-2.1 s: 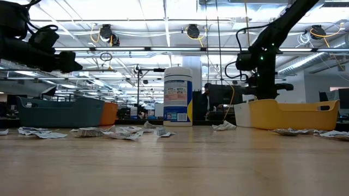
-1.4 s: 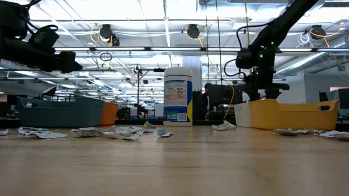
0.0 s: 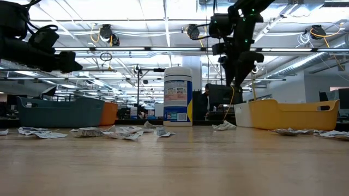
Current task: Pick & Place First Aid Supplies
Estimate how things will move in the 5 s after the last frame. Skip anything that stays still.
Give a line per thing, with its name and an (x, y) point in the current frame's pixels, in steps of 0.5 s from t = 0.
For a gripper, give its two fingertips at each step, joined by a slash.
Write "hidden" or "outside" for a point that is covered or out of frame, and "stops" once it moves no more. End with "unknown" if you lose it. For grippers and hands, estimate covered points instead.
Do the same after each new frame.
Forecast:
crumpled paper packet: (224, 126) (224, 126) (224, 126) (225, 123) (222, 102) (221, 85) (232, 87) (250, 95) (264, 99) hidden hidden
robot's right gripper: (236, 85)/(228, 83) (233, 100)/(222, 98) (234, 126)/(221, 123) (230, 128)/(229, 128) (223, 107)/(223, 106) (219, 83)/(220, 83) (230, 87)/(231, 87) (252, 91)/(253, 91) (264, 99)/(265, 99) (265, 107)/(268, 106) (254, 101)/(265, 100)

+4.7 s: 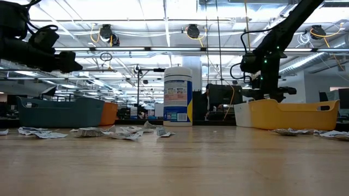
robot's right gripper: (262, 107)/(270, 105) (256, 96)/(268, 96) (266, 87)/(280, 86) (262, 74)/(274, 75) (273, 58)/(284, 61) (313, 38)/(325, 45) outside outside outside outside outside

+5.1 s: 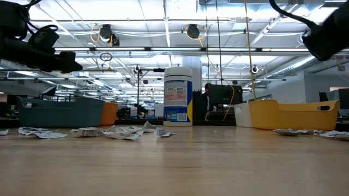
crumpled paper packet: hidden hidden (298, 83) (301, 95) (304, 110) hidden hidden hidden hidden hidden hidden
robot's right gripper: outside (339, 67)/(340, 67) (307, 77)/(307, 77) (303, 81)/(303, 81) (308, 102)/(308, 102) (308, 110)/(312, 109) (299, 109)/(314, 106) (289, 94)/(302, 93) (288, 87)/(300, 85) (330, 73)/(340, 74) outside

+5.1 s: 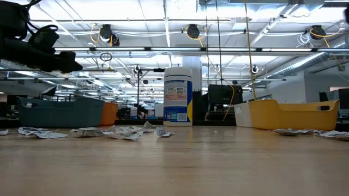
crumpled paper packet: hidden hidden hidden hidden hidden (345, 137) (309, 113) (274, 89) (285, 100) hidden hidden
robot's right gripper: outside outside outside outside outside outside (290, 91)/(290, 91) (277, 87)/(277, 87) (293, 90)/(293, 90) (291, 104)/(295, 103) (284, 93)/(299, 91)

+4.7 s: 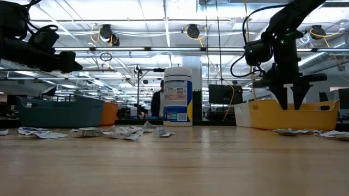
crumpled paper packet: hidden hidden hidden hidden hidden hidden hidden hidden hidden (313, 66) (295, 87)
robot's right gripper: (287, 103)/(297, 101) (289, 85)/(304, 82) (289, 76)/(306, 74) outside outside outside outside outside outside (295, 67)/(295, 67) (292, 80)/(292, 80)

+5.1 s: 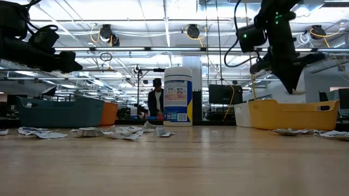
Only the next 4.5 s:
crumpled paper packet: (295, 92) (285, 109) hidden hidden hidden hidden hidden hidden hidden hidden
crumpled paper packet: (338, 135) (338, 135) (338, 135) (338, 135) (338, 135) (338, 135) (338, 135) (338, 135) (339, 134) (338, 112)
robot's right gripper: (293, 87)/(293, 87) (278, 112)/(279, 111) (275, 107)/(287, 106) (281, 87)/(294, 88) (282, 83)/(293, 83) (298, 79)/(307, 80) (327, 93)/(335, 93) outside outside (345, 109)/(345, 109)

